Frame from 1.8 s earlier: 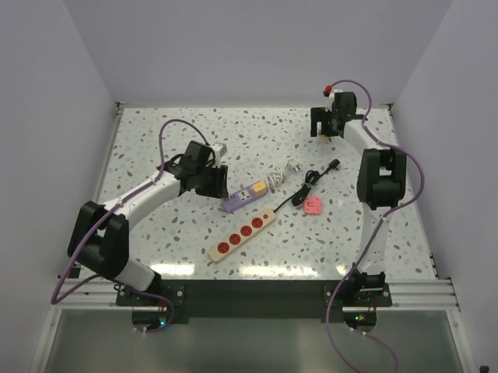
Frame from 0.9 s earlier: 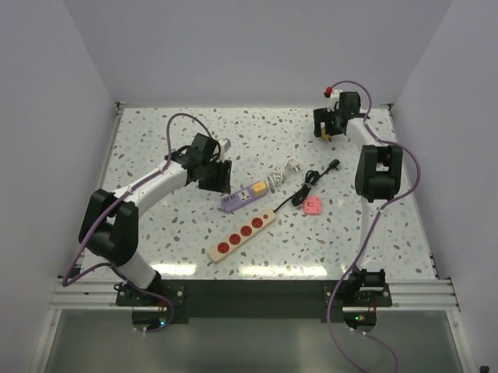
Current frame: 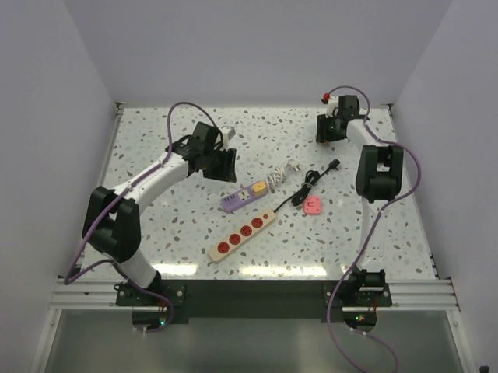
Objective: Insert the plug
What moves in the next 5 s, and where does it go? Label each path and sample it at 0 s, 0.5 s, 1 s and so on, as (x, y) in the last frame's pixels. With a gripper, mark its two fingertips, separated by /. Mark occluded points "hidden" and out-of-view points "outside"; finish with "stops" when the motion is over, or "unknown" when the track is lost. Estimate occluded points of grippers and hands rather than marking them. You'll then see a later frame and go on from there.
yellow plug adapter: (326, 138) (288, 158) (272, 178) (265, 184) (255, 184) (248, 184) (244, 179) (247, 164) (246, 159) (244, 159) (252, 159)
robot's left gripper: (224, 178)/(235, 180) (236, 172)/(247, 172) (245, 176)/(254, 174) (251, 176)/(259, 173) (255, 180)/(260, 178) (257, 183)/(261, 181) (246, 174)/(249, 171) (248, 153)/(249, 150) stops
robot's right gripper: (318, 140)/(327, 138) (289, 150)/(298, 145) (273, 184)/(282, 177) (264, 191)/(272, 184) (251, 189)/(259, 182) (246, 188)/(262, 178) (249, 180)/(271, 171) (242, 166)/(260, 170) (245, 158)/(255, 161) (243, 155)/(249, 157) (245, 153)/(250, 155)

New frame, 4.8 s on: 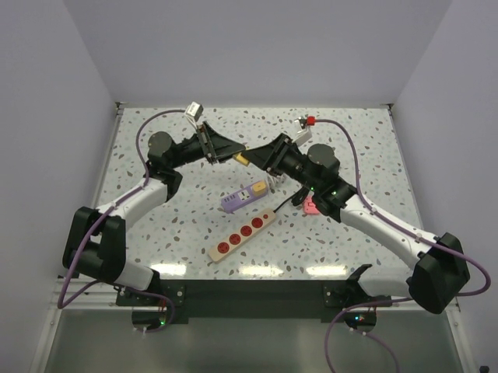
yellow plug adapter: (243, 159) (270, 159) (290, 160) (294, 162) (295, 163) (295, 165) (295, 169) (296, 173) (281, 173) (267, 173) (266, 173)
purple power strip: (244, 197) (244, 197) (244, 197) (244, 197) (244, 197) (243, 195) (242, 192) (227, 183) stops
robot's left gripper: (245, 150)/(245, 147) (244, 157)/(246, 151) (234, 165)/(250, 169) (244, 178)/(261, 190) (248, 177)/(264, 190) (254, 186)/(260, 191) (248, 179)/(255, 182) (225, 168)/(233, 167) (225, 170)/(243, 168) (211, 174)/(233, 170) (209, 190)/(231, 189)
robot's right gripper: (243, 153)/(247, 155) (266, 151)/(270, 153) (294, 157)/(300, 160) (297, 158)/(302, 161) (298, 159)/(303, 162) (298, 160)/(303, 163) (297, 164)/(302, 167) (297, 168)/(303, 171) (290, 166)/(296, 168) (266, 169)/(273, 170) (265, 168)/(272, 169)

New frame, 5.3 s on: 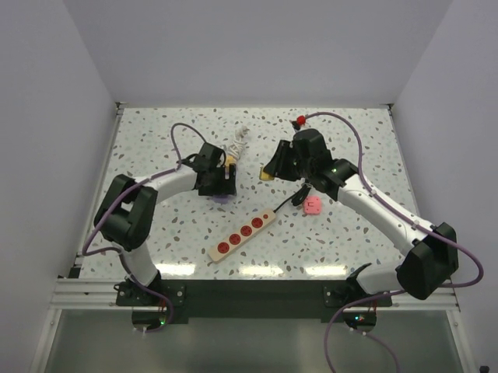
yellow plug adapter: (267, 173) (269, 174) (268, 169) (264, 169) (258, 176) (257, 181) (259, 184) (258, 180) (255, 175) stops
purple power strip: (226, 181) (246, 182) stops
robot's left gripper: (216, 194)/(236, 194) (244, 196)/(264, 198) (199, 174)/(219, 169) (209, 161)/(228, 156) (225, 163)/(243, 160) (225, 164)/(244, 162) (227, 163)/(246, 160) (232, 162)/(250, 160) (233, 163)/(250, 162) (237, 163)/(249, 162) (238, 163)/(249, 162)
robot's right gripper: (266, 169)/(273, 170) (268, 171)/(276, 172) (272, 150)/(279, 150) (259, 165)/(266, 165) (254, 172)/(261, 172) (254, 178)/(261, 178) (255, 183)/(262, 182) (255, 179)/(262, 178) (251, 167)/(258, 167) stops

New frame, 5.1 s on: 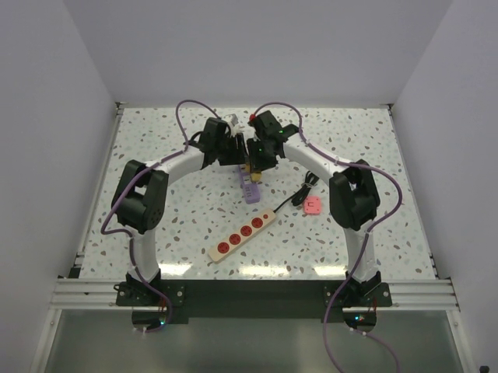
robot's left gripper: (238, 163)/(249, 162) (238, 163)/(249, 162) (238, 163)/(249, 162) (237, 164)/(248, 162) (233, 166)/(246, 163) (223, 170)/(239, 165) (215, 177)/(231, 171) (215, 174)/(231, 169) (214, 174)/(231, 170) (212, 176)/(229, 172) (211, 181)/(228, 177)
robot's right gripper: (252, 171)/(259, 170) (251, 171)/(258, 170) (250, 172)/(257, 171) (250, 170)/(257, 169) (251, 172)/(257, 171) (250, 172)/(257, 171) (250, 171)/(256, 169) (251, 172)/(257, 171) (247, 174)/(262, 171) (238, 157)/(257, 154) (241, 161)/(255, 157)

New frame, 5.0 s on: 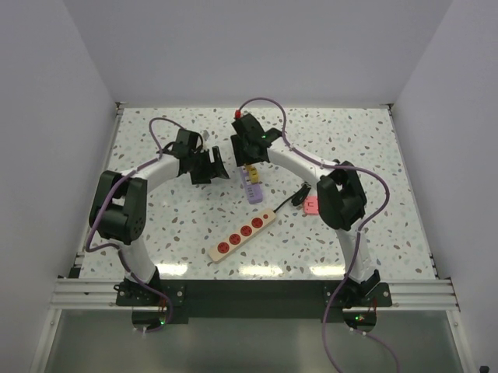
robot's left gripper: (211, 181)/(228, 177) (211, 181)/(228, 177) (211, 181)/(228, 177) (211, 181)/(228, 177) (212, 181)/(228, 177) (213, 180)/(229, 175) (214, 180)/(231, 175) (211, 176)/(229, 172) (207, 177)/(226, 175) (223, 181)/(243, 183) (221, 180)/(242, 183)
robot's right gripper: (241, 161)/(255, 158) (244, 163)/(255, 159) (245, 162)/(251, 160) (248, 162)/(255, 161) (252, 161)/(258, 160) (253, 162)/(259, 161) (253, 160)/(259, 160) (249, 159)/(268, 160) (248, 145)/(272, 146) (299, 195)/(326, 197) (305, 205)/(331, 208)

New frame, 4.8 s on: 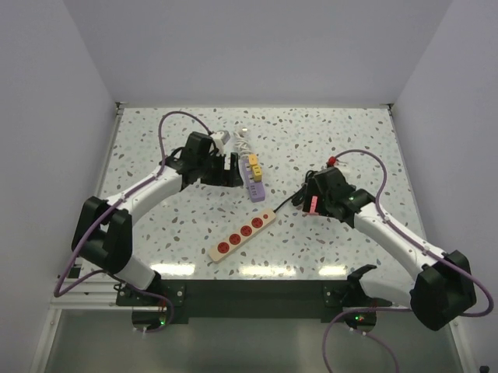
pink square plug adapter: (312, 205) (312, 205) (309, 207) (311, 203) (293, 182) (274, 168) (272, 168) (269, 167) (266, 166) (262, 164) (257, 163)
robot's left gripper: (222, 181)/(243, 183) (221, 182)/(242, 184) (220, 183)/(242, 185) (224, 175)/(245, 177) (242, 166)/(259, 166) (254, 170)/(269, 170) (253, 168)/(269, 167) (257, 168)/(268, 167) (265, 171)/(267, 171) (255, 163)/(257, 162) (252, 161)/(254, 161)
robot's right gripper: (308, 206)/(335, 210) (304, 206)/(330, 208) (301, 209)/(324, 210) (305, 207)/(320, 208) (294, 186)/(310, 186) (268, 177)/(283, 174) (266, 177)/(281, 175) (261, 175)/(276, 173) (261, 177)/(276, 174) (265, 168)/(285, 166) (256, 156)/(270, 154)

